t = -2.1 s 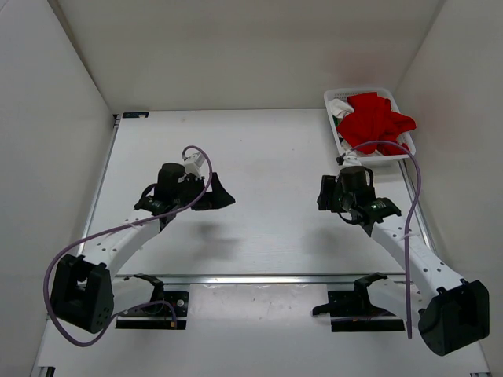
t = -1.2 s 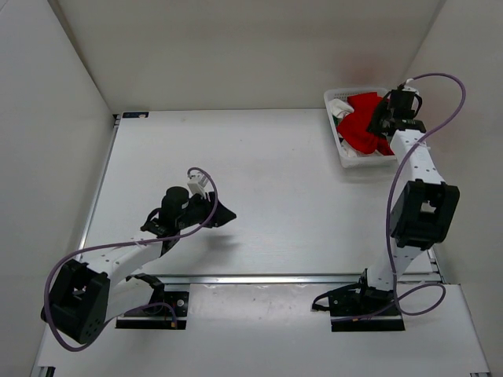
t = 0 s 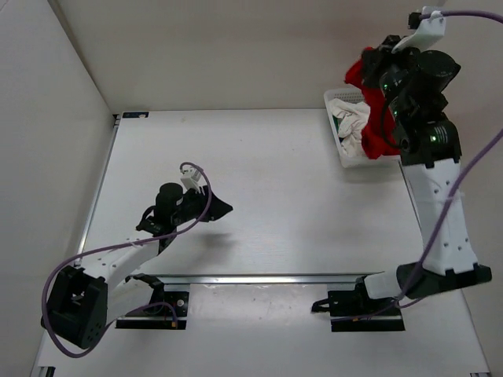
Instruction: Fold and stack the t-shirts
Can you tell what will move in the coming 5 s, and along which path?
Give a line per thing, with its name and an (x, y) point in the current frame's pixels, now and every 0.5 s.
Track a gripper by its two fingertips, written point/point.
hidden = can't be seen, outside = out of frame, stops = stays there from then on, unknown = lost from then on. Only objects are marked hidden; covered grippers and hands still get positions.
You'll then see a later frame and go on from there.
red t-shirt: (380, 111) (285, 177) (253, 212) (254, 215) (254, 215) (254, 215) (252, 214) (248, 212) (248, 212) (243, 207) (234, 201)
robot's left gripper: (226, 206)/(231, 207) (209, 195)/(215, 193) (197, 198)/(203, 195) (196, 229)/(204, 226) (202, 229)/(210, 227) (208, 228)/(210, 227) (210, 225)/(210, 225) (206, 213)/(206, 213) (206, 215)/(206, 215) (205, 207)/(205, 207) (180, 169)/(180, 169)
robot's right gripper: (364, 51)/(368, 52) (329, 43)/(332, 42) (323, 160)/(329, 162) (260, 165)/(265, 164) (232, 190)/(243, 187) (229, 192)/(238, 190) (231, 183)/(232, 182) (230, 167)/(237, 166) (228, 181)/(234, 179) (241, 178)/(243, 178) (293, 221)/(295, 221)

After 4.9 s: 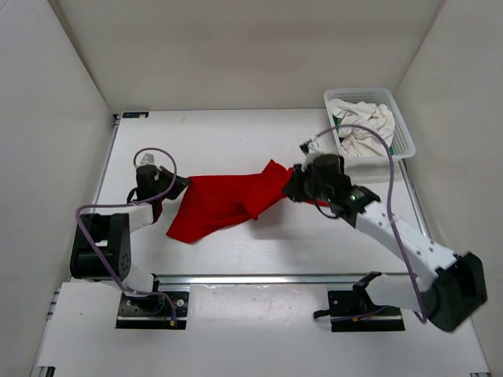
red t-shirt: (234, 199) (234, 209) (234, 209) (237, 207) (237, 206) stops
robot's left gripper: (189, 180)/(189, 180) (163, 163)/(167, 157) (187, 196)/(189, 194) (185, 208)/(185, 208) (151, 227)/(157, 219) (139, 235)/(143, 227) (139, 226)/(142, 221) (137, 223)/(139, 219) (141, 218)/(141, 218) (162, 206)/(162, 206) (178, 209)/(178, 209)
robot's right gripper: (282, 191)/(284, 191) (304, 243)/(313, 244) (291, 198)/(294, 198) (291, 162)/(292, 162) (286, 153)/(291, 154) (276, 185)/(281, 186) (272, 184)/(277, 185) (277, 190)/(283, 190) (287, 192)/(293, 193) (301, 218)/(311, 220) (305, 255)/(316, 256)

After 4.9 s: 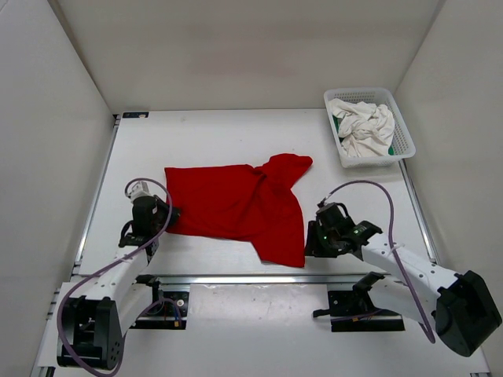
red t-shirt: (241, 205) (241, 205) (241, 203) (240, 190) (251, 165) (262, 171) (249, 108) (247, 119) (243, 158) (240, 175) (239, 172)
robot's left gripper: (177, 209)/(177, 209) (181, 209)/(181, 209) (180, 208)/(180, 208) (189, 175)/(189, 175) (126, 84)/(126, 84) (157, 120)/(157, 120) (143, 61)/(143, 61) (136, 101)/(136, 101) (159, 208)/(159, 208) (157, 208)/(157, 208) (154, 195)/(154, 195)
robot's right gripper: (305, 253)/(316, 254) (296, 261)/(305, 263) (302, 259)/(304, 259) (314, 198)/(316, 198) (353, 68)/(356, 68) (322, 71)/(324, 71) (340, 32)/(342, 32) (333, 93)/(335, 93) (318, 217)/(320, 217) (319, 233)/(321, 233) (313, 171)/(315, 172)

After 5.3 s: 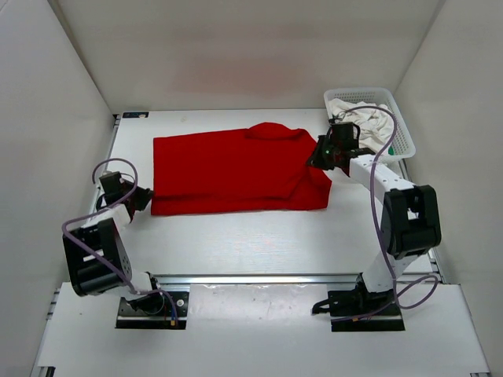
red t-shirt: (239, 170) (239, 168) (238, 167) (238, 167) (238, 167) (238, 167) (237, 166) (238, 166) (238, 167) (242, 180) (245, 192)
robot's left gripper: (152, 192)/(152, 192) (152, 191)/(152, 191) (148, 183)/(148, 183) (143, 187)/(146, 179) (154, 213)/(157, 205) (157, 206)/(157, 206) (156, 204)/(156, 204) (155, 203)/(155, 203) (158, 201)/(158, 201) (154, 209)/(154, 209) (156, 228)/(162, 216)
robot's right gripper: (307, 163)/(309, 163) (307, 154)/(309, 155) (308, 153)/(310, 154) (307, 152)/(313, 155) (320, 189)/(325, 192) (317, 190)/(323, 193) (320, 182)/(322, 183) (322, 188)/(328, 191) (313, 182)/(314, 183) (315, 208)/(316, 209) (319, 231)/(322, 232)

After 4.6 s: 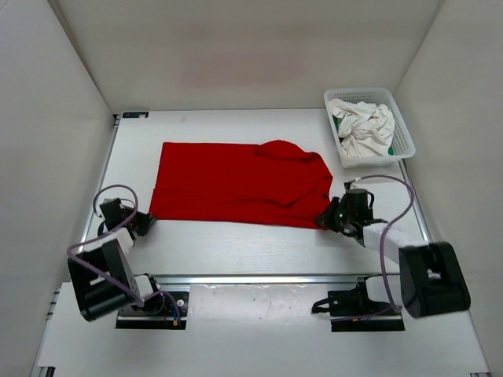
red t-shirt: (243, 185) (245, 194) (245, 194) (245, 194) (245, 193) (244, 192) (246, 198) (247, 204) stops
robot's left gripper: (154, 217)/(154, 217) (151, 227)/(163, 210) (201, 210)/(201, 210) (209, 216)/(209, 216) (209, 221)/(209, 221) (216, 215)/(216, 215) (209, 229)/(209, 229) (207, 193)/(207, 193) (210, 199)/(210, 199) stops
robot's right gripper: (316, 221)/(317, 222) (312, 222)/(318, 224) (287, 217)/(296, 218) (283, 213)/(286, 213) (272, 183)/(277, 184) (284, 214)/(286, 214) (308, 231)/(309, 231) (299, 182)/(300, 183) (297, 158)/(306, 160) (292, 160)/(294, 160) (283, 184)/(290, 183)

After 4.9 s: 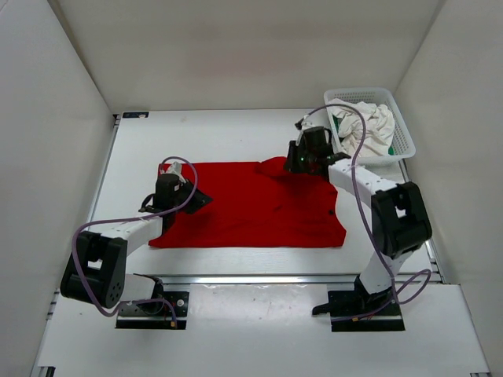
robot's left gripper: (211, 199)/(211, 199) (210, 197)/(210, 197) (204, 194)/(204, 194) (200, 189)/(200, 189) (198, 188)/(198, 188) (174, 169)/(177, 165) (156, 171)/(162, 166) (155, 167)/(160, 163) (160, 165)/(160, 165) (164, 165)/(164, 165) (153, 169)/(153, 169)
robot's right gripper: (285, 167)/(288, 167) (296, 176)/(302, 177) (270, 195)/(280, 194) (273, 196)/(282, 194) (275, 197)/(277, 196) (280, 186)/(282, 186) (295, 156)/(297, 156) (298, 150)/(299, 150) (301, 147)/(302, 147) (304, 161)/(306, 162) (319, 178)/(321, 178)

